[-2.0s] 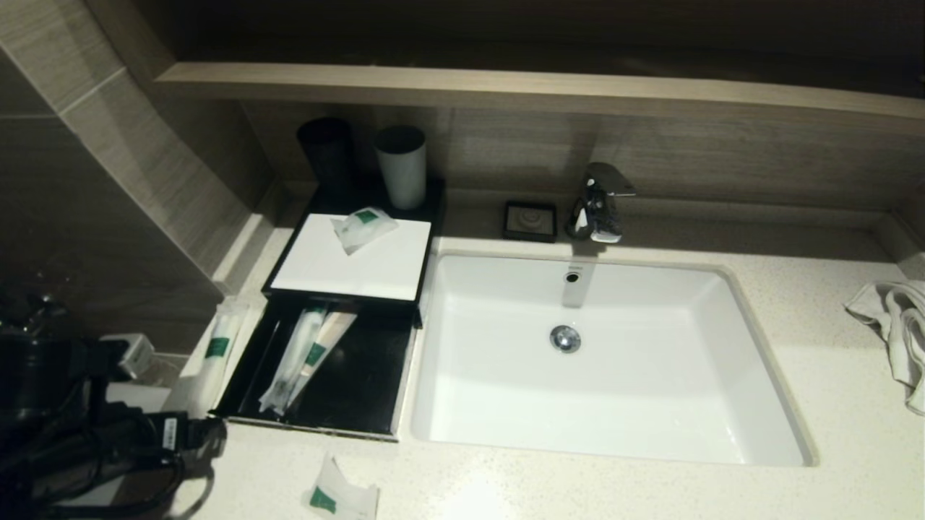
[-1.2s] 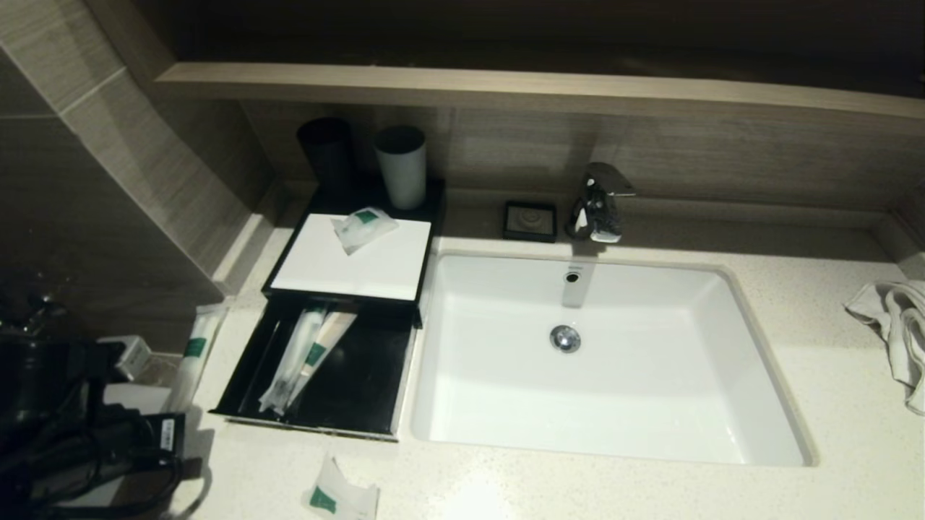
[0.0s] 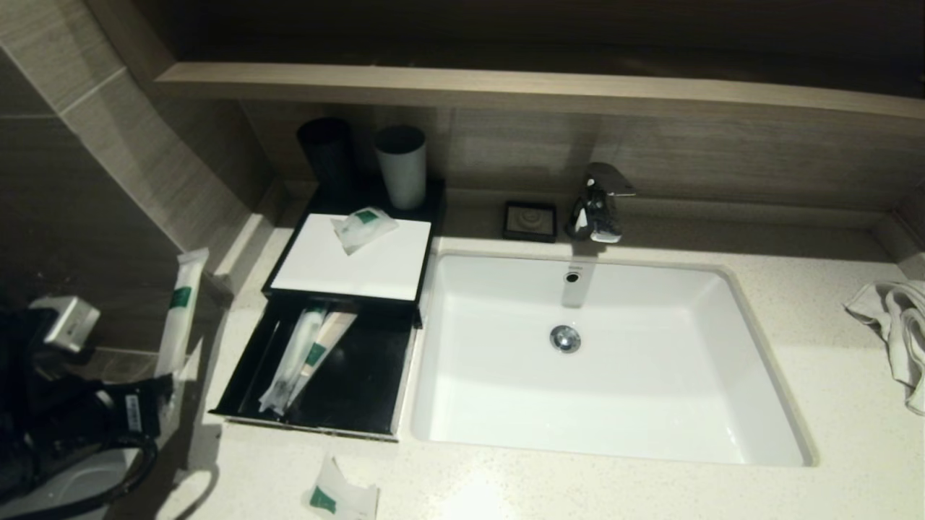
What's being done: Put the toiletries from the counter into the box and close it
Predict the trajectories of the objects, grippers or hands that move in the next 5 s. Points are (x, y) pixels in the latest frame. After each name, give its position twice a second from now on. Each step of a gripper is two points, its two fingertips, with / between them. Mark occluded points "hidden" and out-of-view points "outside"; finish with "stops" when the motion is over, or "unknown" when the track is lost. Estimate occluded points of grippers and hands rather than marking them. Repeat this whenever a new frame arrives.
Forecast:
long white toiletry packet: (175, 331) (185, 343) (224, 354) (241, 371) (259, 389) (278, 395) (300, 381) (315, 368) (318, 358) stops
robot's left gripper: (161, 381)/(163, 381) (168, 376)/(170, 376) (204, 382)/(206, 382) (204, 441)/(205, 442) (219, 461)/(220, 462) (260, 422)/(262, 423) (286, 405)/(288, 405) (304, 387)/(305, 387) (304, 369)/(306, 369) (312, 355)/(314, 355) (316, 348)/(318, 348)

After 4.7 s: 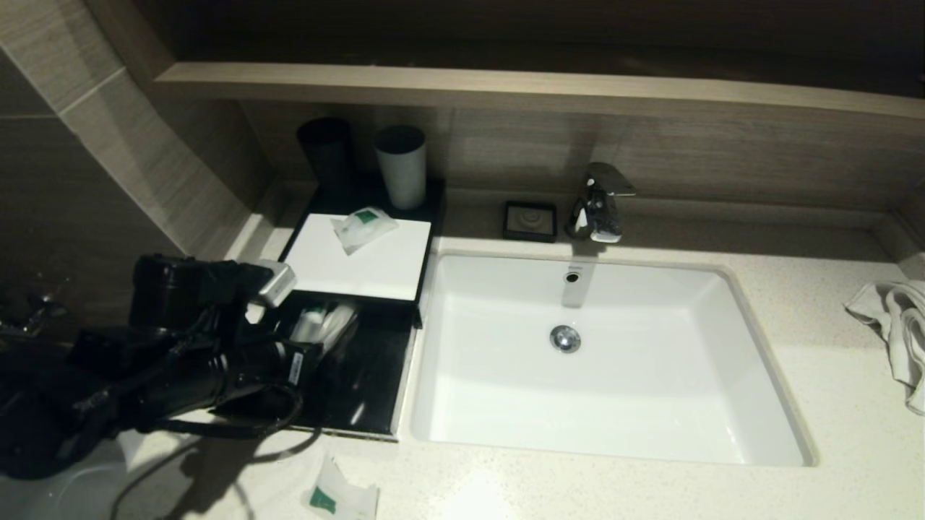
robot's left gripper: (313, 348)/(315, 348) (318, 343)/(320, 344) (302, 328)/(342, 341) (279, 302)/(330, 317) (294, 290)/(296, 290) (313, 262)/(315, 262) (332, 254)/(334, 254) (341, 243)/(343, 243) (343, 241)/(344, 242) (330, 229)/(351, 232) (320, 229)/(371, 235)

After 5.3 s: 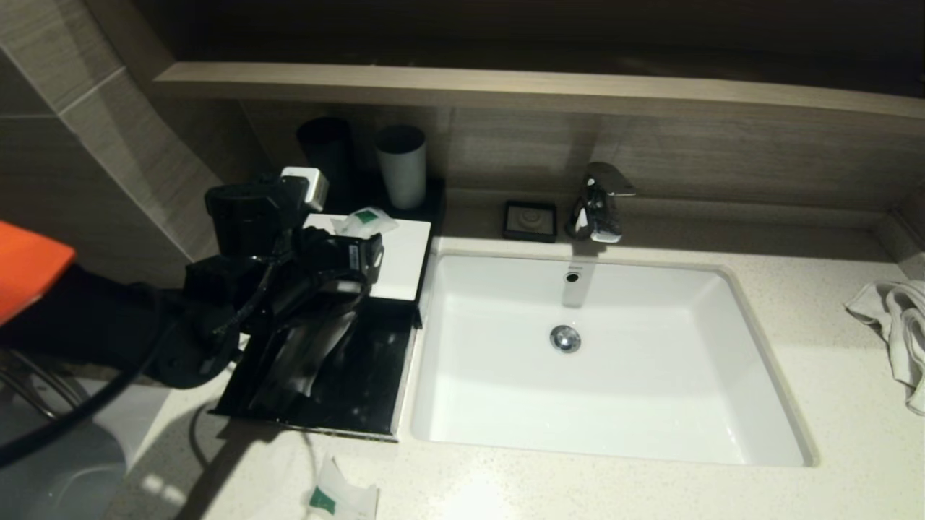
small white and green sachet: (363, 228) (363, 228) (363, 228) (364, 228) (366, 225) (360, 218) (340, 227) (331, 280) (348, 328) (364, 347) (371, 339)
robot's left gripper: (320, 230)/(378, 236) (320, 228)/(383, 235) (318, 228)/(384, 235) (326, 231)/(375, 236) (349, 233)/(351, 233) (345, 227)/(346, 227) (320, 240)/(322, 240) (305, 292)/(307, 293) (317, 365)/(319, 365) (338, 361)/(340, 361) (349, 356)/(351, 356)

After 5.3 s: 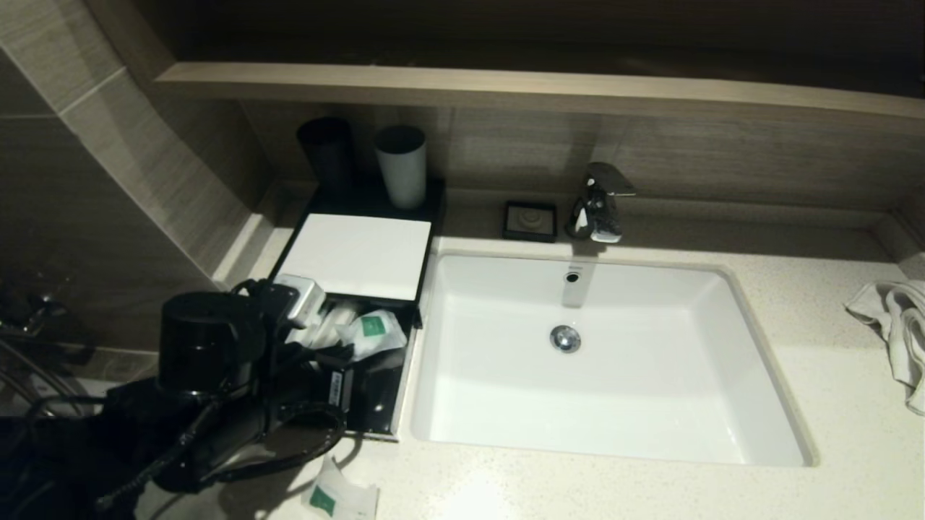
small white and green sachet: (370, 337) (369, 332) (369, 324) stops
robot's left gripper: (345, 349)/(347, 349) (345, 344)/(347, 345) (348, 331)/(350, 332) (356, 319)/(357, 319) (356, 317)/(359, 318) (334, 307)/(377, 316) (307, 313)/(369, 327) (287, 339)/(335, 352) (276, 377)/(278, 377) (289, 422)/(291, 423) (300, 466)/(302, 468)

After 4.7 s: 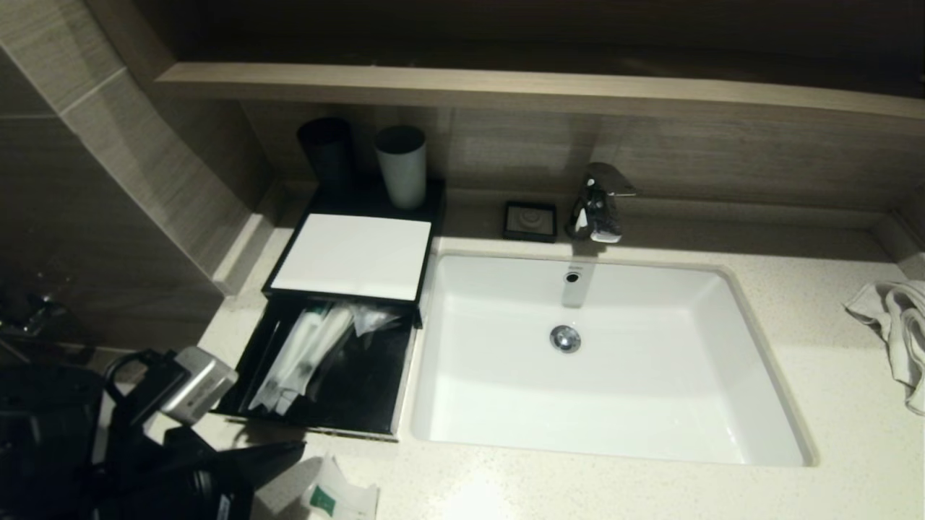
white and green rectangular packet: (341, 495) (341, 495) (341, 495) (341, 495) (341, 495) (341, 495) (341, 495) (341, 495) (341, 494) (341, 488) (340, 473)
robot's left gripper: (297, 446)/(298, 447) (305, 471)/(307, 472) (313, 476)/(314, 477) (314, 467)/(316, 469) (296, 470)/(327, 495) (284, 479)/outside (285, 484)/outside (291, 480)/outside (294, 475)/outside (303, 480)/(341, 511) (317, 493)/(318, 494)

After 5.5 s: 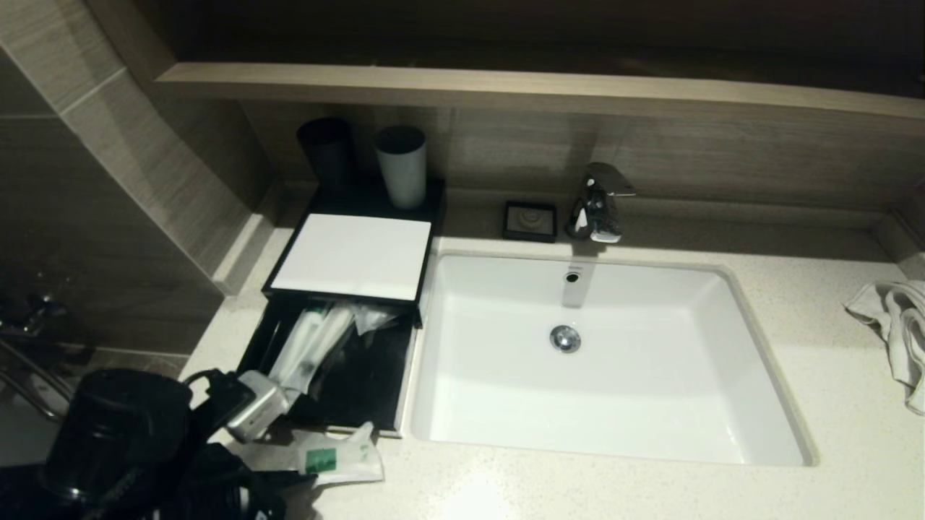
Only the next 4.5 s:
white and green rectangular packet: (340, 458) (341, 407) (351, 371) (358, 356) (364, 342) stops
robot's left gripper: (308, 476)/(309, 477) (309, 435)/(311, 436) (327, 399)/(329, 399) (339, 377)/(341, 378) (342, 365)/(344, 366) (335, 357)/(354, 366) (317, 332)/(364, 352) (283, 310)/(345, 333) (264, 340)/(297, 351) (263, 364)/(265, 364)

